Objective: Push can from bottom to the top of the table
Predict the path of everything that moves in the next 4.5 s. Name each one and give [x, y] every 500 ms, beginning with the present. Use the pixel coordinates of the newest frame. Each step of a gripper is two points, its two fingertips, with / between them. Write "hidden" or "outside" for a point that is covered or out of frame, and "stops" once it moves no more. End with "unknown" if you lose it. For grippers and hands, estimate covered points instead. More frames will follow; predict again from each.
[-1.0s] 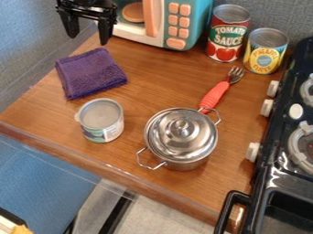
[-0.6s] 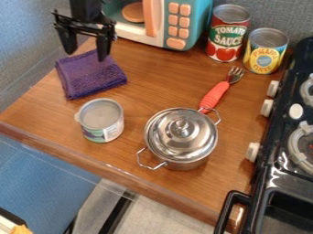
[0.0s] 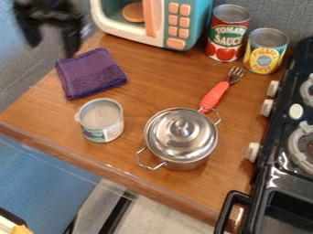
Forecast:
short tin can with plastic lid: [101, 120] [101, 120] [102, 120] [103, 120] [104, 119] [104, 119] [104, 119] [112, 110] [136, 92] [158, 76]
black robot gripper: [34, 46]/[70, 56] [5, 106]/[44, 117] [27, 110]/[64, 122] [49, 115]/[84, 127] [71, 120]/[105, 132] [60, 134]/[94, 149] [61, 136]/[94, 152] [76, 128]/[107, 143] [105, 107]/[135, 119] [130, 88]/[160, 98]

